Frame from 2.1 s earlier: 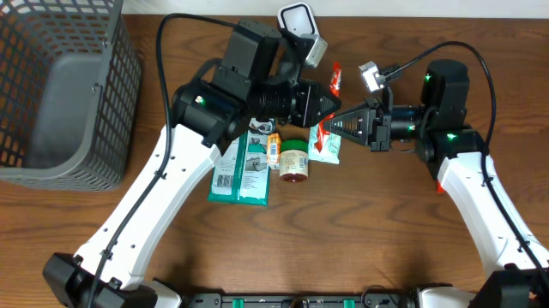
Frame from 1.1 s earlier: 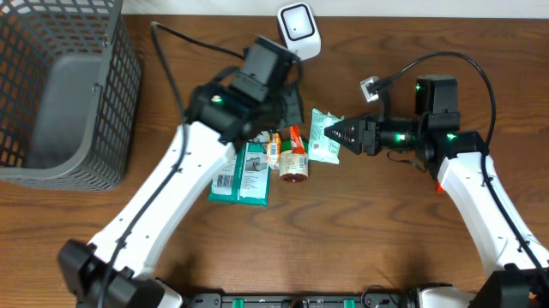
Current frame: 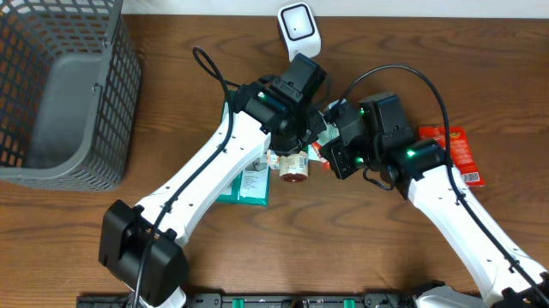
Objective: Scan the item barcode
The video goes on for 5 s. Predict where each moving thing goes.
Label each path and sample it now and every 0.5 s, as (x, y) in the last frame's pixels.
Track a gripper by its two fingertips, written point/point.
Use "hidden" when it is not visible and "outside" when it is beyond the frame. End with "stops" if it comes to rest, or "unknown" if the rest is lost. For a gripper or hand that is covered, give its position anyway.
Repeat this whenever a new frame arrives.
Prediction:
red stick sachet: (315, 145) (316, 146) (319, 147) (330, 150) (344, 154) (357, 157) (361, 159) (361, 159) (360, 159) (359, 160) (360, 164)
robot's left gripper: (308, 136)/(309, 135) (309, 136)/(310, 136) (317, 141)/(318, 140) (295, 127)/(322, 115) (270, 110)/(302, 108) (253, 109)/(290, 114) (220, 99)/(251, 99) (200, 112)/(228, 110) stops
robot's right gripper: (321, 151)/(323, 150) (317, 154)/(328, 147) (320, 153)/(323, 151) (329, 149)/(329, 149) (354, 161)/(354, 161) (353, 169)/(363, 170) (368, 149)/(370, 149) (362, 155)/(365, 155) (366, 154)/(372, 154) (357, 177)/(357, 177) (363, 183)/(367, 182)

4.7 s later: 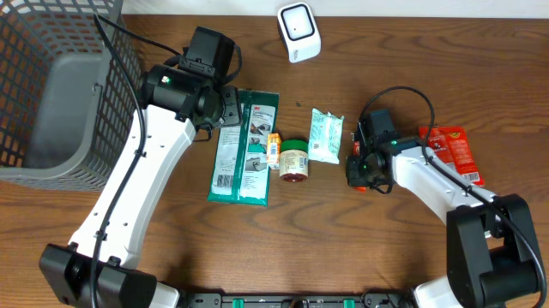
red stick sachet: (359, 161) (362, 165) (364, 169) (365, 171) (365, 172) (367, 172) (366, 172) (365, 172) (364, 171) (365, 171) (368, 158)
robot's left gripper: (198, 113)/(229, 112) (197, 115)/(228, 114) (197, 115)/(228, 114) (193, 102)/(228, 98) (156, 105)/(197, 96) stops
robot's right gripper: (356, 177)/(357, 177) (364, 172)/(368, 172) (363, 190)/(364, 190) (357, 172)/(378, 170) (358, 184)/(374, 183) (363, 180)/(375, 179) (364, 192)/(375, 191) (367, 191)/(367, 191) (367, 191)/(367, 191) (367, 191)/(367, 191) (370, 178)/(370, 178)

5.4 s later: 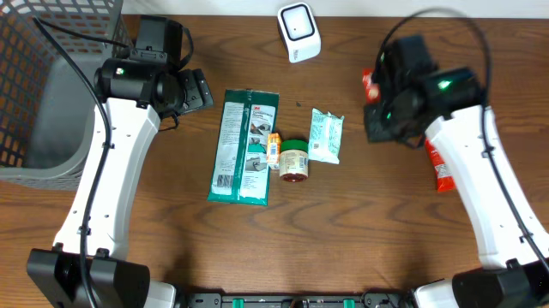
red stick sachet: (374, 103) (352, 42) (325, 27) (308, 26) (304, 30) (305, 37) (319, 43) (351, 47) (388, 107) (413, 124) (439, 141)
red snack bag: (451, 157) hidden hidden (451, 157) (451, 157) (451, 157) (451, 157) (451, 157) (451, 157) (463, 162) (474, 167)
robot's right gripper: (380, 126)/(380, 126) (355, 63)/(355, 63) (327, 45)/(327, 45) (310, 53)/(310, 53) (312, 53)/(312, 53) (313, 54)/(313, 54) (328, 61)/(328, 61) (359, 78)/(359, 78) (397, 132)/(397, 132) (409, 164)/(409, 164) (446, 166)/(446, 166)

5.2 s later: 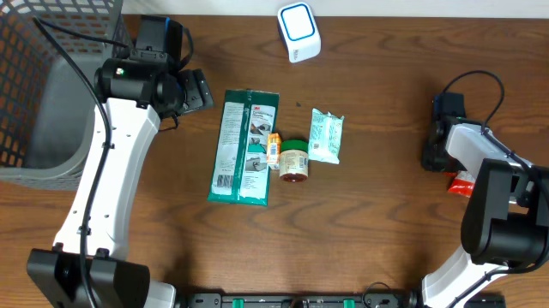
red snack bag: (479, 169) (483, 169) (483, 169) (483, 169) (481, 161) (473, 146) stops
robot's left gripper: (156, 106)/(198, 96) (156, 106)/(198, 96) (156, 106)/(198, 96) (156, 106)/(198, 96) (156, 106)/(198, 96) (156, 106)/(198, 96) (156, 106)/(198, 96) (156, 106)/(198, 96) (155, 104)/(199, 94) (249, 100)/(250, 100) (317, 120)/(318, 120)
robot's right gripper: (449, 166)/(449, 166) (431, 169)/(455, 169) (450, 147)/(491, 165) (473, 169)/(502, 200) (472, 163)/(495, 190) (465, 150)/(491, 171) (431, 115)/(460, 128) (326, 116)/(361, 111) (317, 125)/(351, 120) (336, 123)/(370, 123) (352, 120)/(383, 124)

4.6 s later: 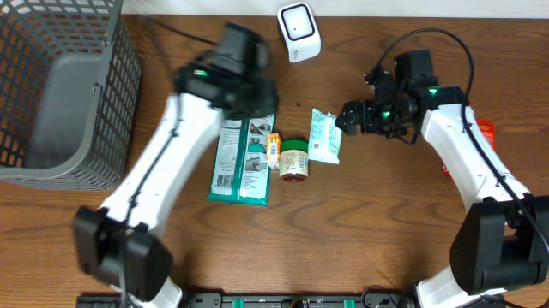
pale mint wipes packet: (325, 136) (325, 136) (325, 136) (325, 136) (334, 139) (335, 141) (334, 143) (332, 143) (332, 143) (335, 141) (341, 138)
robot's left gripper: (272, 103)/(274, 103) (319, 122)/(320, 123) (313, 124)/(315, 124) (310, 125)/(311, 125) (316, 129)/(317, 130) (321, 134)/(322, 134) (319, 135)/(321, 135) (317, 138)/(318, 138) (318, 137)/(319, 137) (316, 135)/(319, 136) (264, 95)/(284, 97)
robot's right gripper: (339, 122)/(373, 124) (350, 121)/(381, 126) (343, 125)/(366, 129) (340, 127)/(360, 131) (338, 128)/(354, 133) (336, 135)/(348, 141) (334, 141)/(343, 144) (333, 143)/(339, 144) (334, 142)/(338, 142) (336, 141)/(337, 141) (338, 142)/(338, 142)

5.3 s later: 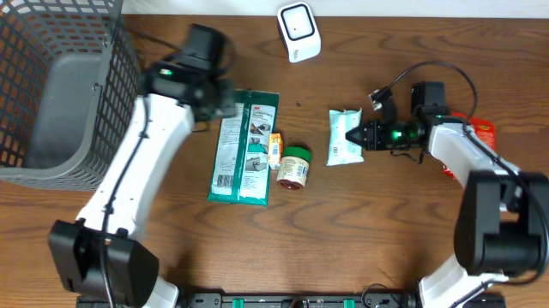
pale mint wipes packet: (345, 137) (348, 136) (352, 113) (359, 85) hidden hidden hidden (284, 17) (285, 11) stops
robot's left gripper: (199, 108)/(222, 106) (149, 123)/(185, 113) stops
robot's right gripper: (349, 136)/(349, 136) (346, 140)/(346, 140) (357, 118)/(357, 118) (360, 46)/(360, 46) outside outside (279, 15)/(279, 15) (290, 21)/(290, 21) (286, 16)/(286, 16) (293, 1)/(293, 1) (297, 9)/(297, 9)

